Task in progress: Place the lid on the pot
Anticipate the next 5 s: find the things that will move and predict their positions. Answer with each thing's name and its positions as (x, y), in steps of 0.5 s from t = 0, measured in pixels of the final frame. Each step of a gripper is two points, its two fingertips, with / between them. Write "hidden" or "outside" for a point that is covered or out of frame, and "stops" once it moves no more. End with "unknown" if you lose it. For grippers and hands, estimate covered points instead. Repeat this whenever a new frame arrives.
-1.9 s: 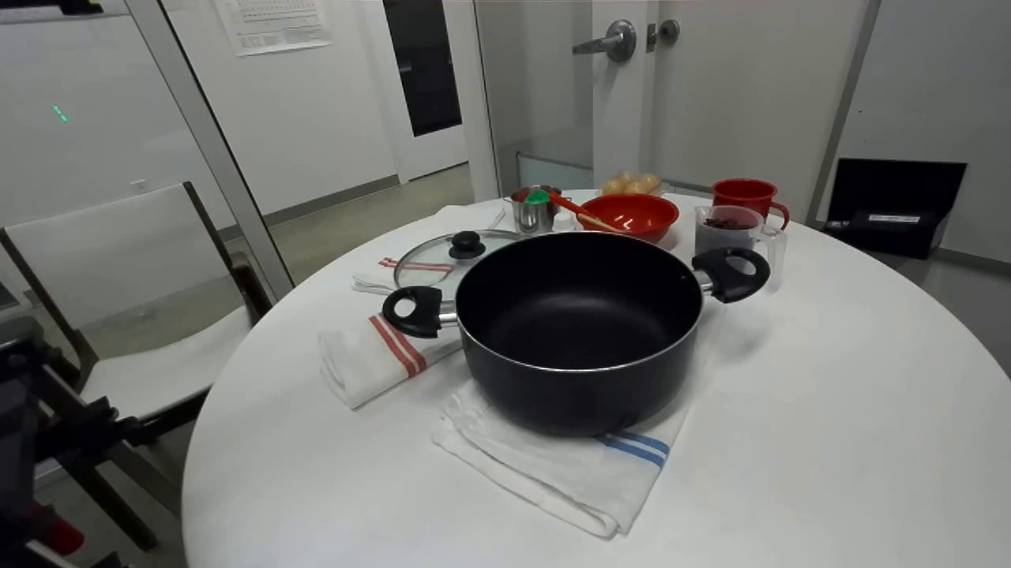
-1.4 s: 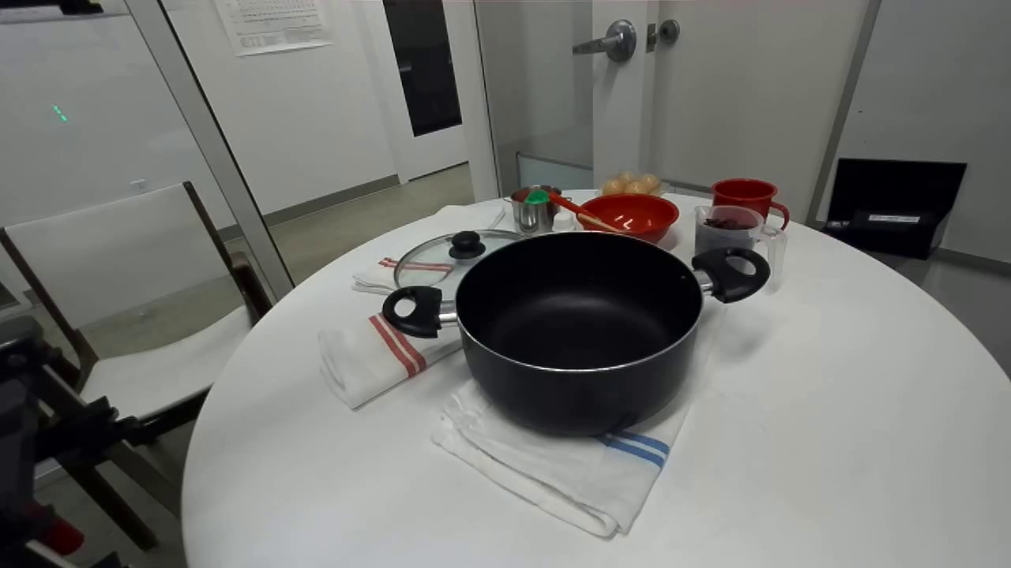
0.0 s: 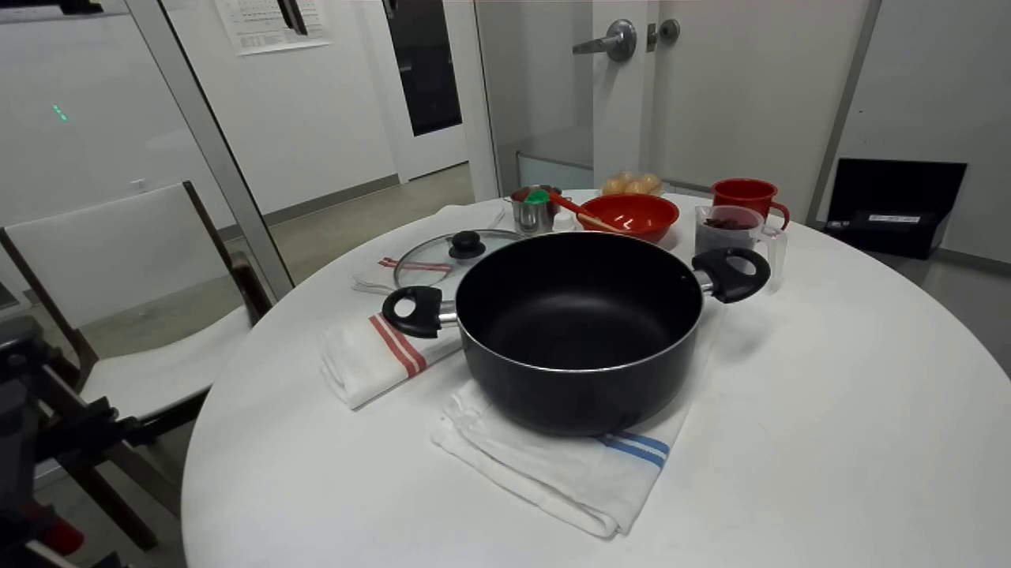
glass pot lid with black knob: (468, 265) (468, 265) (468, 265) (468, 265) (468, 265) (469, 265) (474, 264) (479, 259) (472, 231) (456, 196) (459, 170)
gripper: (390, 16)/(309, 33) (428, 90)/(361, 103) (472, 159)/(413, 172) (487, 196)/(432, 207) (491, 224)/(438, 233) (497, 233)/(445, 241) (488, 237)/(460, 241) (489, 235)/(462, 240) (486, 205)/(459, 209) (462, 169)/(434, 174) (466, 138)/(435, 142)

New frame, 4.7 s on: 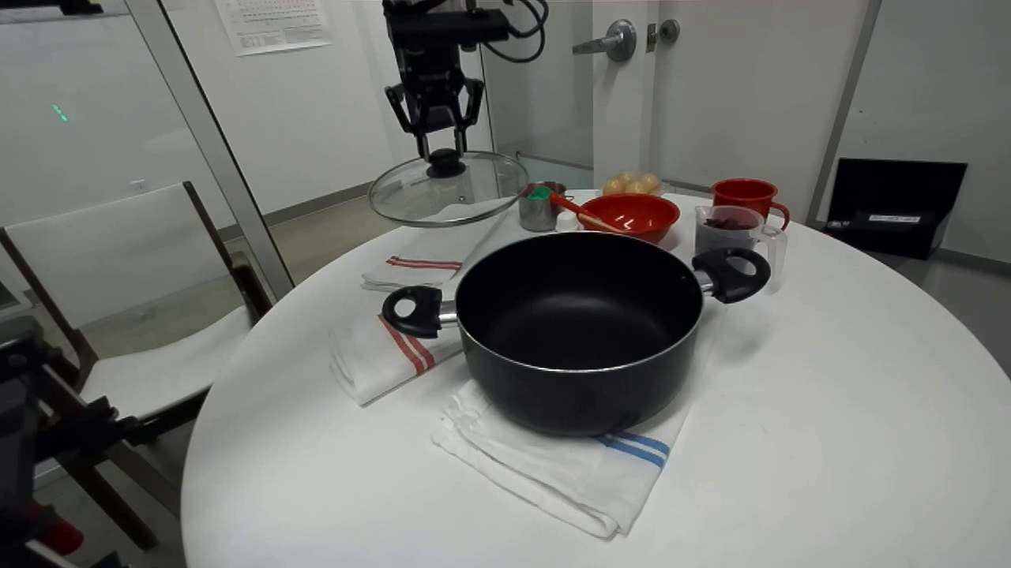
glass pot lid with black knob: (450, 186) (464, 162) (491, 167) (515, 200) (532, 239) (544, 262) (552, 266) (568, 276) (581, 286) stops
gripper: (459, 159)/(430, 163) (473, 129)/(441, 133) (507, 123)/(469, 126) (533, 156)/(491, 156) (551, 196)/(507, 191) (566, 212)/(521, 204) (570, 215)/(526, 206) (586, 230)/(544, 220) (600, 240)/(558, 230) stops

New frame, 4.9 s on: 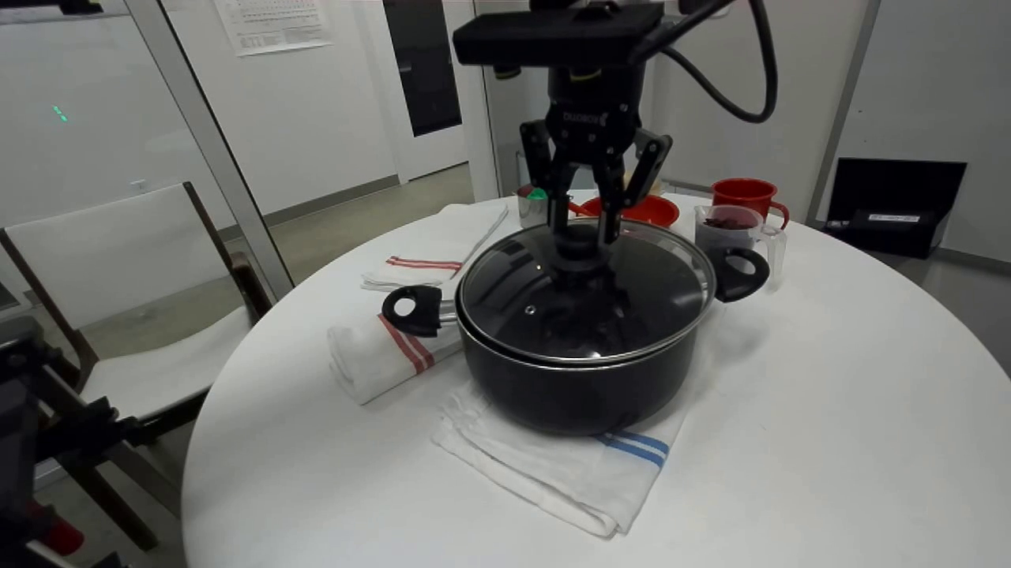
gripper: (602, 246)/(562, 235) (601, 248)/(560, 237) (599, 249)/(558, 238) (598, 249)/(558, 239) (598, 249)/(557, 238) (595, 247)/(555, 237) (591, 249)/(551, 238) (601, 239)/(538, 223) (608, 222)/(530, 205) (609, 217)/(530, 201) (605, 195)/(525, 181)

